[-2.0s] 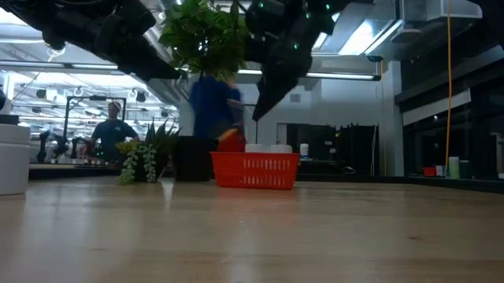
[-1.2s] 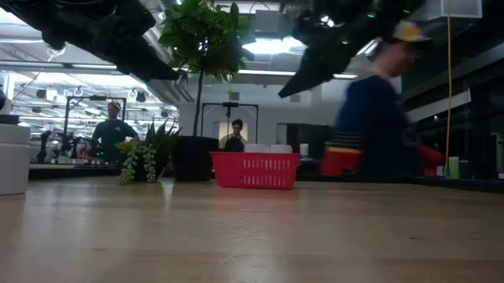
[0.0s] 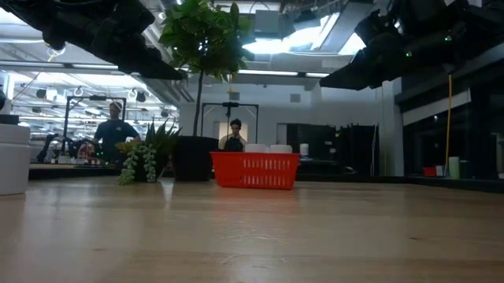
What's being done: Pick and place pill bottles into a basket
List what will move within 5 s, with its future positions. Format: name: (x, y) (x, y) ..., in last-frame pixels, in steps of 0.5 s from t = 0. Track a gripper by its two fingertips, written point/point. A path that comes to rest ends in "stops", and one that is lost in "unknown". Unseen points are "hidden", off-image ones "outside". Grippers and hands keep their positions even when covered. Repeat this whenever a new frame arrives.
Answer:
white pill bottle: (9, 159) (9, 159) (9, 159) (9, 159) (9, 159) (9, 159) (12, 161) (15, 169) (3, 171) hidden (0, 171)
robot's left gripper: (181, 77)/(174, 73) (178, 76)/(170, 70) (131, 65)/(114, 49) (63, 67)/(22, 42) (22, 95)/outside (33, 100)/(7, 94) (15, 124)/outside (20, 126)/outside (5, 128)/outside outside outside
robot's right gripper: (317, 87)/(317, 87) (316, 84)/(316, 85) (316, 82)/(315, 82) (314, 76)/(314, 77) (316, 62)/(315, 63) stops

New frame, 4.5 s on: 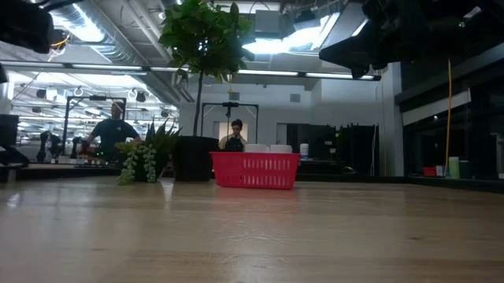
white pill bottle: hidden (0, 171) (4, 173) (3, 173) (3, 173) (2, 173) hidden hidden (40, 173) (102, 174) (164, 175)
robot's left gripper: outside outside outside outside (9, 151)/outside outside outside (26, 153)/outside (63, 108)/(18, 118) (115, 131)/(79, 140) (179, 136)/(150, 144)
robot's right gripper: (318, 59)/(317, 60) (318, 58)/(317, 60) (318, 59)/(317, 60) (318, 59)/(317, 60) (318, 59)/(317, 61) (318, 59)/(317, 61) (318, 61)/(317, 63) (318, 61)/(317, 63) (318, 62)/(317, 64) (319, 64)/(318, 66) (321, 74)/(320, 76)

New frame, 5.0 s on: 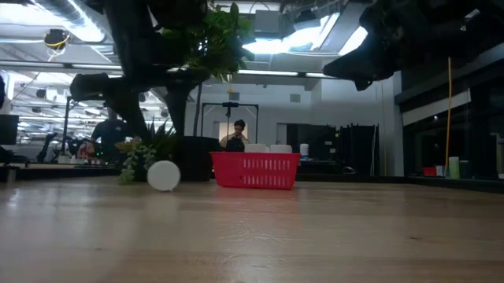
white pill bottle: (164, 175) (206, 175) (202, 176) (198, 176) (190, 176) (186, 170) (201, 91) (209, 63) (215, 48) (225, 47) (234, 50)
robot's left gripper: (179, 136)/(150, 144) (204, 162)/(176, 172) (207, 163)/(180, 172) (204, 165)/(180, 172) (191, 184)/(165, 189) (183, 178)/(164, 182) (198, 107)/(186, 105) (219, 68)/(212, 64) (220, 65)/(217, 59) (231, 66)/(229, 59) (240, 65)/(239, 59)
robot's right gripper: (321, 74)/(320, 76) (326, 85)/(325, 87) (329, 82)/(328, 84) (329, 82)/(328, 84) (329, 82)/(328, 84) (329, 82)/(328, 84) (329, 82)/(328, 84) (327, 76)/(326, 78) (320, 46)/(319, 49) (306, 38)/(302, 48) (258, 26)/(258, 43)

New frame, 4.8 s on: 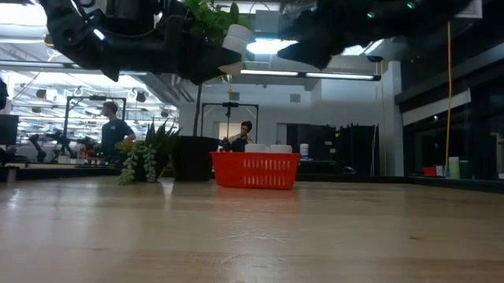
white pill bottle: (234, 50) (235, 50) (234, 48) (234, 46) (234, 46) (235, 50) (242, 68) (242, 87) (237, 142) (237, 151) (237, 160)
robot's left gripper: (239, 65)/(239, 59) (240, 64)/(239, 59) (240, 62)/(239, 56) (241, 60)/(239, 54) (241, 60)/(237, 52) (221, 58)/(216, 51) (192, 52)/(192, 52) (185, 64)/(185, 64) stops
robot's right gripper: (278, 42)/(276, 58) (241, 33)/(243, 48) (230, 31)/(233, 45) (231, 31)/(232, 41) (231, 32)/(232, 40) (234, 40)/(234, 47) (239, 56)/(241, 62) (239, 78)/(241, 83) (232, 124)/(236, 126) (231, 132)/(234, 134) (231, 144)/(235, 145)

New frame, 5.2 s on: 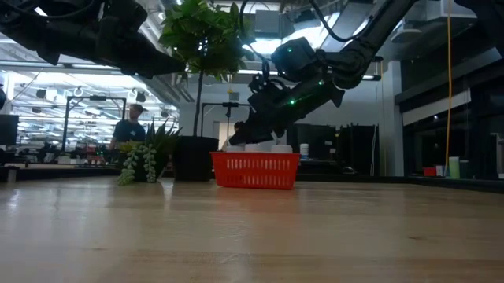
robot's left gripper: (184, 67)/(184, 67) (184, 67)/(184, 67) (184, 67)/(184, 67) (184, 67)/(184, 67) (178, 53)/(171, 47) (163, 50)/(135, 31) (117, 14)/outside outside outside outside outside
robot's right gripper: (230, 144)/(234, 145) (230, 144)/(235, 146) (227, 141)/(233, 142) (231, 93)/(231, 94) (257, 79)/(257, 79) (257, 74)/(258, 74) (256, 65)/(256, 65) (266, 64)/(266, 64) (281, 46)/(281, 46) (283, 42)/(283, 42) (287, 37)/(287, 37)

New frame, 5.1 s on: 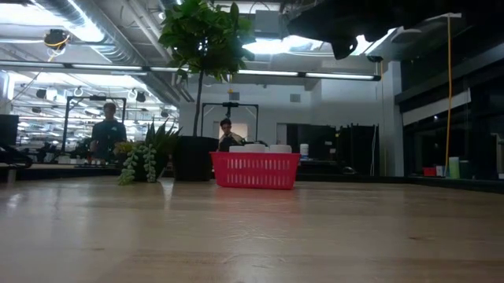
white pill bottle: hidden hidden hidden hidden hidden hidden hidden (39, 33) (138, 54) (194, 75) (213, 85)
robot's left gripper: outside outside outside outside outside outside outside (45, 5)/outside (148, 52)/(136, 47) (198, 63)/(191, 60) (214, 77)/(208, 75)
robot's right gripper: (287, 37)/(287, 37) (287, 37)/(287, 37) (287, 38)/(287, 38) (287, 38)/(287, 38) (287, 37)/(287, 38) (287, 37)/(287, 38) (285, 27)/(285, 28) (301, 6)/(301, 6) (312, 64)/(312, 64) (311, 77)/(311, 77) (312, 85)/(312, 85)

